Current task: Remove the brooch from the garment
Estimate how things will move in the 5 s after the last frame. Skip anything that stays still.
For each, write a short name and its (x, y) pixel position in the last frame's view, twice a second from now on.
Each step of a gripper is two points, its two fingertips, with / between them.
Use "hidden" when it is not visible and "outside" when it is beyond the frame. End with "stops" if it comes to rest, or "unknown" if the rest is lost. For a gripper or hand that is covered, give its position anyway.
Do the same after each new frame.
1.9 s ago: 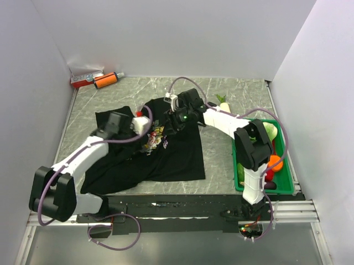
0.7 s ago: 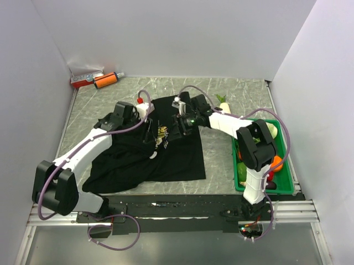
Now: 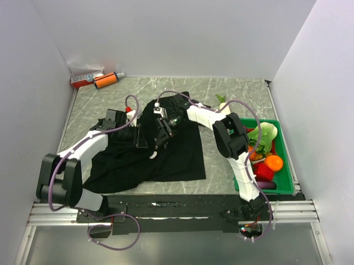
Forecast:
round white brooch: (153, 155) (153, 156) (153, 156) (153, 156) (153, 156) (154, 156) (157, 149) (160, 140) (161, 129) (160, 123) (155, 128)
robot's left gripper: (146, 147)/(148, 147) (147, 151)/(147, 151) (146, 154)/(146, 154) (146, 154)/(146, 154) (146, 154)/(146, 154) (146, 154)/(146, 154) (147, 138)/(148, 138) (152, 124)/(154, 123) (156, 127)/(158, 126) (158, 129)/(159, 129) (153, 135)/(156, 133)
robot's right gripper: (156, 145)/(160, 145) (155, 150)/(158, 151) (154, 154)/(157, 155) (155, 152)/(155, 152) (154, 152)/(155, 152) (155, 153)/(155, 153) (158, 142)/(158, 142) (163, 138)/(163, 138) (164, 125)/(164, 125) (162, 120)/(162, 120) (157, 124)/(157, 124)

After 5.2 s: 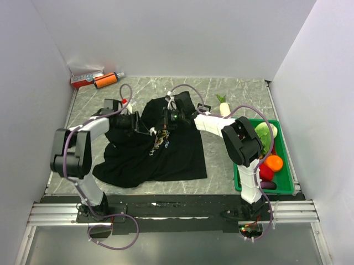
round white brooch: (153, 131) (149, 130) (150, 132) (151, 134) (151, 136) (151, 138) (151, 141) stops
robot's left gripper: (146, 135)/(150, 134) (146, 137)/(149, 136) (147, 137)/(149, 135) (149, 137)/(149, 137) (149, 137)/(149, 137) (149, 139)/(149, 139) (149, 143)/(149, 143) stops
robot's right gripper: (155, 129)/(155, 129) (152, 128)/(152, 128) (153, 130)/(153, 130) (153, 132)/(153, 132) (154, 133)/(154, 133) (153, 136)/(156, 138) (153, 141)/(156, 142) (152, 140)/(155, 141) (150, 141)/(152, 142) stops

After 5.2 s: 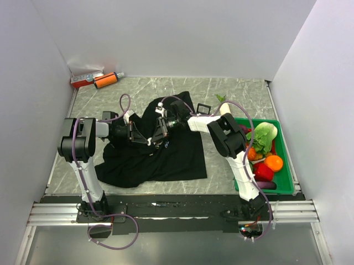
round white brooch: (149, 141) (150, 141) (152, 140) (152, 141) (150, 140) (145, 137) (140, 135) (135, 134) (130, 132) hidden hidden
robot's left gripper: (149, 143)/(149, 143) (150, 144)/(150, 144) (151, 142)/(151, 142) (150, 143)/(150, 143) (148, 140)/(148, 140) (143, 136)/(143, 136) (139, 136)/(139, 136) (133, 134)/(133, 134) (127, 133)/(127, 133) (137, 134)/(137, 134) (130, 136)/(130, 136)
robot's right gripper: (151, 142)/(152, 142) (151, 143)/(154, 143) (154, 145)/(157, 146) (155, 147)/(158, 147) (167, 140)/(170, 137) (183, 142)/(184, 140) (185, 136)/(185, 135) (171, 132)/(171, 131) (161, 133)/(162, 132) (169, 134)/(171, 132) (173, 141)/(175, 139)

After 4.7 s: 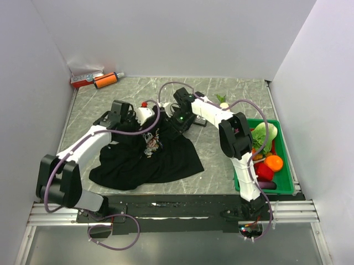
round white brooch: hidden hidden hidden hidden hidden (112, 129) (112, 130) (113, 131) (111, 132) (105, 122) (131, 110)
black T-shirt with floral print: (147, 148) (146, 148) (145, 146) (144, 143) (143, 140) stops
robot's left gripper: (136, 131)/(136, 131) (128, 137)/(128, 137) (123, 118)/(123, 118) (107, 100)/(107, 100) (110, 121)/(110, 121) (113, 127)/(113, 127) (112, 130)/(113, 130) (113, 131)/(113, 131) (113, 132)/(113, 132) (105, 123)/(105, 123) (128, 110)/(128, 110)
robot's right gripper: (172, 140)/(174, 138) (173, 141)/(175, 139) (174, 141)/(176, 139) (175, 141)/(176, 139) (160, 127)/(163, 124) (129, 125)/(133, 119) (118, 132)/(122, 126) (116, 134)/(118, 132) (122, 132)/(122, 132) (130, 132)/(135, 129) (155, 101)/(158, 94)

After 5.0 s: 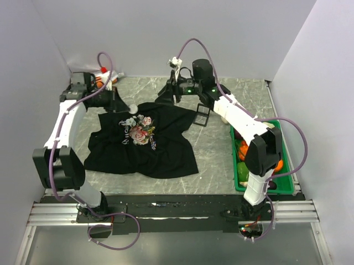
round white brooch: (133, 109) (151, 116) (153, 114) stops
robot's left gripper: (130, 110)/(130, 110) (148, 117)/(148, 117) (150, 115)/(150, 115) (151, 116)/(151, 116) (152, 116)/(152, 116) stops
robot's right gripper: (154, 102)/(158, 95) (156, 117)/(158, 111) (157, 117)/(158, 112) (156, 116)/(158, 113) (157, 116)/(158, 114) (157, 117)/(157, 116) (157, 117)/(157, 115) (157, 116)/(159, 115) (157, 114)/(159, 114) (160, 112)/(162, 111) (166, 107)/(168, 106)

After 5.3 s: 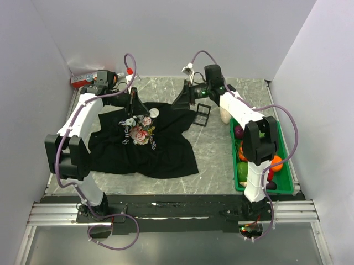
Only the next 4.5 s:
round white brooch: (154, 113) (155, 117) stops
robot's right gripper: (171, 108)/(172, 105) (160, 119)/(159, 114) (158, 119)/(157, 115) (157, 119)/(157, 116) (157, 120)/(156, 117) (156, 119)/(156, 118) (157, 120)/(157, 119) (157, 118)/(157, 118) (159, 117)/(159, 116) (169, 111)/(169, 108)

